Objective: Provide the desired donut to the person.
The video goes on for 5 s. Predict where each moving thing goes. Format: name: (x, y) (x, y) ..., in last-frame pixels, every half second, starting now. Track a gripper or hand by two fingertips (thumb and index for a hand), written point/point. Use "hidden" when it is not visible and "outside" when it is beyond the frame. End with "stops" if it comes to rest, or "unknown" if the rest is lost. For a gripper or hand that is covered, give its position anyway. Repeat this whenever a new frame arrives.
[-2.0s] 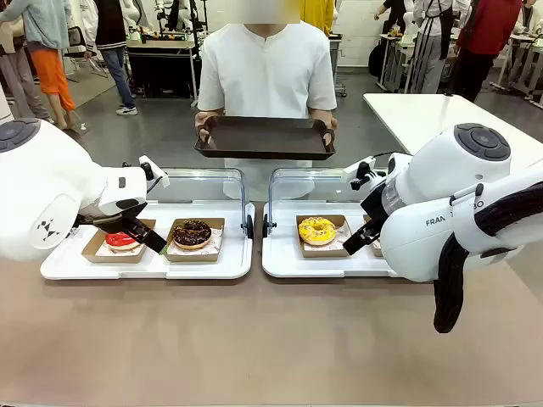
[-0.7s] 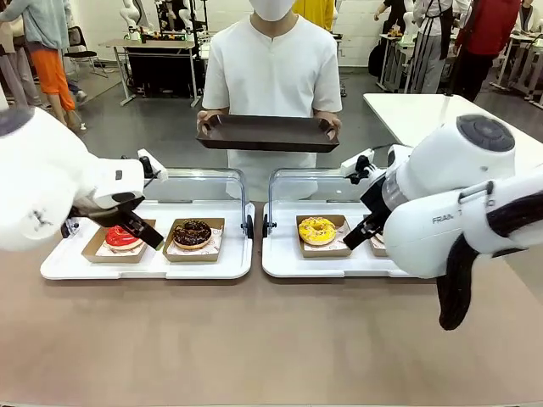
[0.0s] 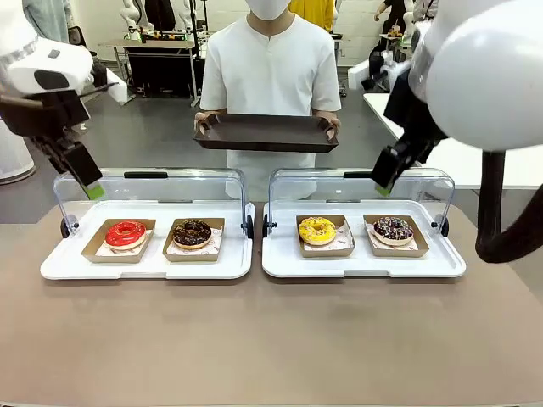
black serving tray with handles: (266, 133) (264, 135) (262, 134) (260, 133) (258, 132) (257, 131) (261, 122) (266, 117) (263, 115) (259, 118) (257, 120)
hand on the left: (203, 118)/(204, 132) (201, 117)/(202, 133) (200, 118)/(200, 134) (198, 117)/(198, 133) (197, 116)/(196, 132) (195, 115)/(195, 131) (173, 92)/(160, 98) (102, 100)/(84, 113) (97, 130)/(88, 155) (98, 138)/(93, 167) (96, 140)/(92, 170)
hand on the right: (330, 121)/(330, 137) (328, 122)/(328, 139) (326, 121)/(326, 138) (324, 120)/(325, 137) (321, 119)/(323, 136) (318, 117)/(322, 135) (323, 112)/(326, 131) (328, 106)/(332, 125) (325, 103)/(329, 122) (322, 104)/(326, 123) (320, 106)/(324, 125)
robot's left gripper: (97, 198)/(70, 174) (98, 199)/(70, 175) (69, 161)/(73, 152) outside/(36, 124) outside/(17, 111) outside outside/(1, 110) stops
robot's right gripper: (417, 163)/(381, 192) (418, 163)/(382, 191) (418, 139)/(412, 148) (496, 83)/outside (528, 96)/outside (529, 88)/outside (523, 91)/outside stops

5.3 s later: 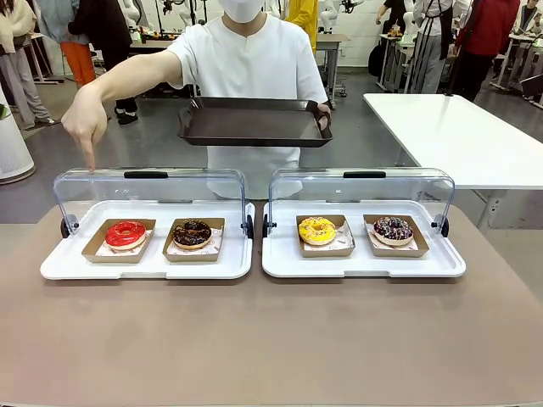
black serving tray with handles: (255, 122) (262, 124) (266, 122) stops
hand on the left: (95, 141)/(92, 171) (103, 138)/(101, 168) (107, 137)/(103, 166) (110, 137)/(106, 165) (112, 137)/(108, 165) (113, 137)/(110, 165) (116, 137)/(113, 166) stops
hand on the right: (319, 107)/(322, 126) (326, 108)/(329, 127) (331, 108)/(334, 127) stops
robot's left gripper: outside/(5, 119) (5, 218)/(36, 194) (26, 263)/(54, 232) (29, 264)/(55, 234) (30, 278)/(59, 246) (48, 291)/(75, 259) (65, 285)/(87, 254) (76, 274)/(94, 244) (81, 270)/(98, 241) (82, 271)/(99, 242) (80, 273)/(95, 245)

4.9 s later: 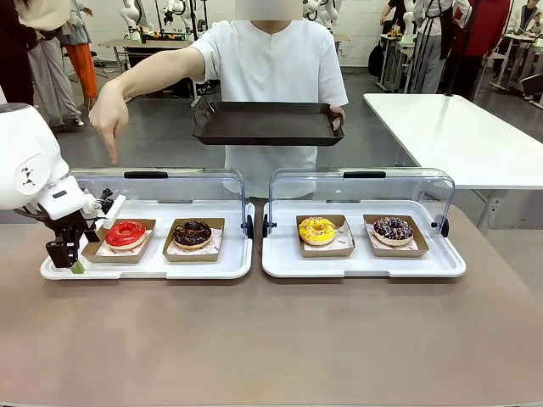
red glazed donut in a cardboard box: (120, 240) (120, 240) (120, 240) (111, 239) (98, 238) (86, 237) (84, 201) (90, 186) (89, 187) (90, 187) (126, 168)
black serving tray with handles: (268, 125) (268, 125) (269, 126) (267, 127) (265, 127) (263, 128) (259, 130) (254, 140) (250, 153) stops
hand on the left: (118, 135)/(115, 164) (119, 133)/(117, 162) (155, 118)/(150, 131) (176, 114)/(170, 124) (191, 113)/(183, 125) (206, 113)/(197, 125) (200, 115)/(189, 128) (190, 123)/(177, 140) (184, 134)/(170, 153) stops
hand on the right: (331, 108)/(336, 127) (331, 108)/(336, 127) (332, 111)/(337, 130) (331, 112)/(335, 131) (329, 113)/(334, 132) (327, 114)/(332, 132) (325, 113)/(331, 132) (326, 121)/(332, 142) (327, 132)/(333, 155) stops
robot's left gripper: (80, 273)/(96, 245) (89, 268)/(95, 256) (91, 262)/(92, 261) (92, 262)/(92, 261) (88, 258)/(88, 258) (39, 248)/(40, 247) (36, 206)/(36, 206) (42, 196)/(43, 195) (43, 193)/(43, 193) (43, 193)/(43, 193) (41, 172)/(41, 172)

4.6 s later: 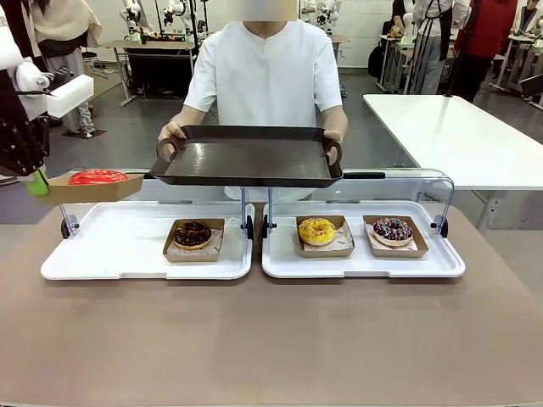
red glazed donut in a cardboard box: (90, 187) (134, 163) (179, 140) (216, 123) (209, 139) (204, 152) (203, 154) (201, 155) (198, 155) (197, 154) (197, 150)
robot's left gripper: (43, 193)/(43, 193) (40, 152)/(40, 152) (125, 112)/(125, 112) (185, 131)/(185, 130) (176, 150)/(176, 150) (177, 160)/(177, 160) (172, 170)/(181, 150) (170, 168)/(181, 143) (168, 167)/(180, 139) (168, 165)/(180, 137) (135, 155)/(155, 127)

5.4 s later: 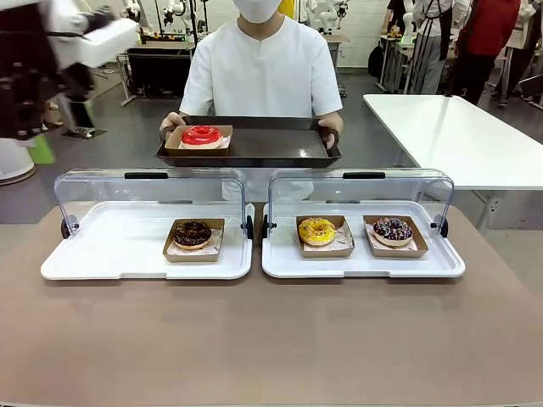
red glazed donut in a cardboard box: (199, 141) (214, 132) (220, 135) stops
black serving tray with handles: (249, 142) (258, 136) stops
hand on the left: (183, 124)/(170, 138) (197, 121)/(187, 132) (204, 122)/(195, 134) stops
robot's left gripper: (54, 162)/(93, 130) outside/(19, 155) outside/(26, 170) outside/(24, 167) outside/(26, 155) outside outside outside stops

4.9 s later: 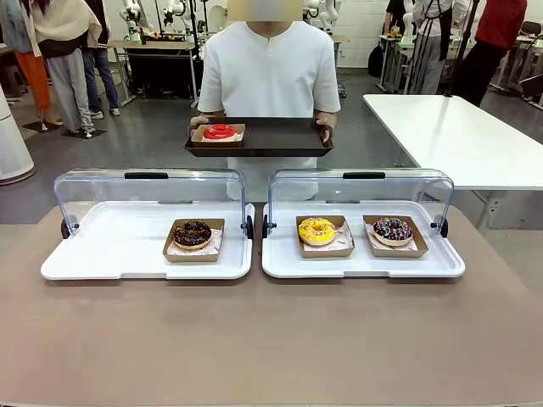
red glazed donut in a cardboard box: (218, 135) (217, 135) (219, 135) (219, 136) (218, 136) (217, 136) (215, 135) (213, 134) (211, 134) (209, 134) (203, 136)
black serving tray with handles: (259, 137) (259, 137) (260, 137) (260, 138) (259, 139) (258, 139) (256, 138) (255, 137) (252, 137) (249, 137) (243, 137)
hand on the left: (206, 120)/(193, 133) (205, 120)/(193, 133) (206, 120)/(194, 133) (207, 121)/(194, 134) (206, 122)/(194, 135) (205, 122)/(193, 134) (204, 121)/(191, 133) (203, 120)/(189, 132) (201, 120)/(187, 131) (199, 120)/(184, 131) (193, 120)/(178, 132)
hand on the right: (318, 121)/(326, 137) (318, 121)/(326, 137) (319, 121)/(327, 138) (319, 122)/(327, 139) (319, 122)/(327, 140) (339, 124)/(346, 145) (371, 128)/(380, 154) (404, 132)/(413, 163) (406, 137)/(416, 169) (406, 141)/(417, 172) (403, 142)/(413, 173)
robot's right gripper: (526, 89)/outside (526, 89)/outside (526, 89)/outside (526, 89)/outside (526, 89)/outside (526, 89)/outside (526, 89)/outside (526, 89)/outside (526, 89)/outside (524, 119)/outside (499, 172)/(517, 186)

